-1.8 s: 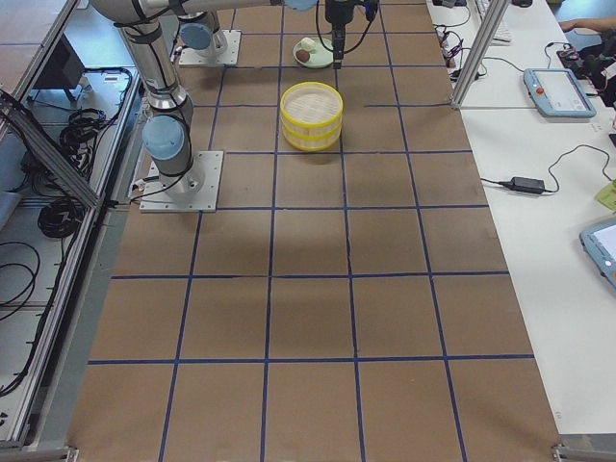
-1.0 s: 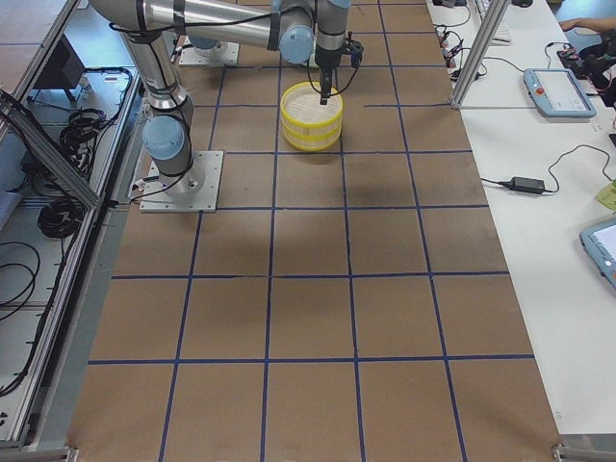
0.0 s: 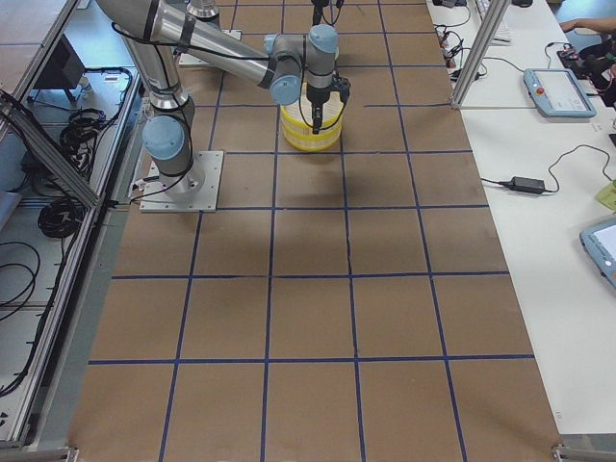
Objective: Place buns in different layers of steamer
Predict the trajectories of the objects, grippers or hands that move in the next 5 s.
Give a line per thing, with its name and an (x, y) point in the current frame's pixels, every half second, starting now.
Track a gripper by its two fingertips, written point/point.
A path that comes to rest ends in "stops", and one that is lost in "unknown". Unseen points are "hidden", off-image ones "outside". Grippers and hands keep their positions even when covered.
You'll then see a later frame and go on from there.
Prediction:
yellow-rimmed steamer layer: (311, 109) (314, 107) (317, 106) (320, 104) (320, 136) (320, 154) (318, 161) (318, 161) (317, 160) (317, 151) (318, 132)
white bun: hidden hidden hidden hidden (324, 30) (324, 49) (324, 74) hidden hidden hidden hidden
robot's left gripper: (312, 23)/(311, 34) (307, 34)/(304, 44) (307, 38)/(305, 45) (311, 35)/(311, 36) (320, 25)/(320, 26) (324, 43)/(324, 44) (322, 77)/(323, 78) (317, 94)/(318, 95) (319, 82)/(324, 92) (336, 32)/(337, 43) (312, 31)/(313, 41)
robot's right gripper: (315, 119)/(315, 133) (314, 124)/(314, 131) (314, 126)/(314, 127) (321, 124)/(321, 126) (328, 160)/(328, 162) (328, 183)/(328, 185) (327, 185)/(328, 187) (327, 185)/(327, 187) (326, 185)/(327, 187) (327, 178)/(327, 180) (330, 140)/(330, 142)

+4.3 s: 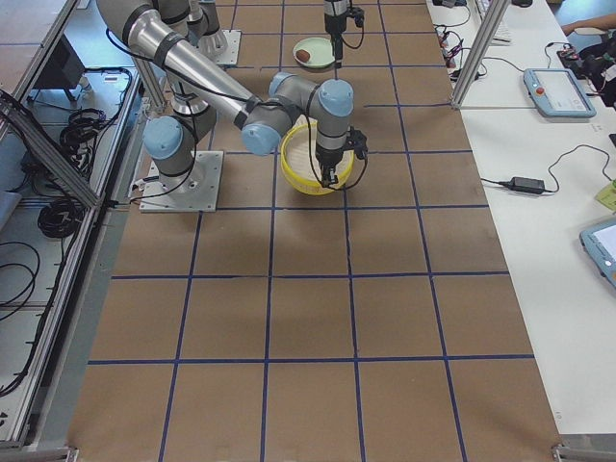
yellow-rimmed steamer layer: (317, 160) (318, 141) (319, 122) (320, 103) (318, 104) stops
brown bun: (302, 56) hidden hidden hidden hidden hidden hidden hidden hidden hidden (325, 65)
robot's left gripper: (333, 56)/(336, 67) (325, 25)/(326, 35) (303, 38)/(306, 47) (298, 43)/(302, 53) (300, 47)/(303, 54) (304, 51)/(304, 52) (316, 34)/(317, 35) (324, 24)/(325, 25) (324, 28)/(324, 28) (324, 37)/(325, 38) (325, 60)/(326, 60)
robot's right gripper: (326, 185)/(326, 187) (329, 158)/(330, 160) (327, 127)/(327, 128) (322, 123)/(322, 124) (320, 123)/(321, 124) (319, 123)/(319, 124) (317, 123)/(317, 125) (316, 124)/(316, 125) (315, 120)/(317, 128) (323, 88)/(325, 104) (337, 57)/(338, 76)

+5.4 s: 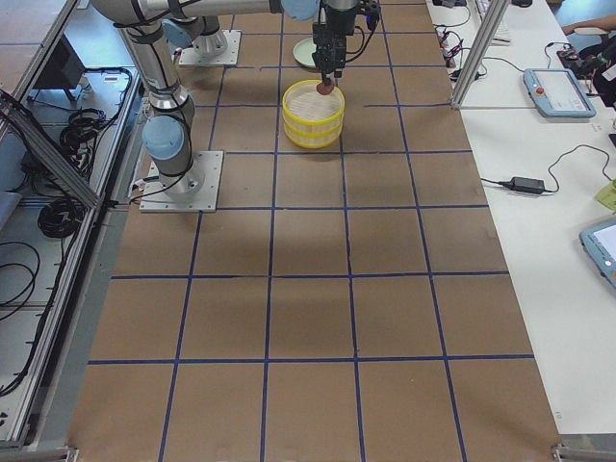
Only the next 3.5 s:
brown bun: (325, 88) (333, 101) (333, 103) stops
robot's left gripper: (325, 82)/(327, 82) (319, 82)/(331, 85) (321, 67)/(331, 76) (330, 22)/(333, 33) outside outside outside outside

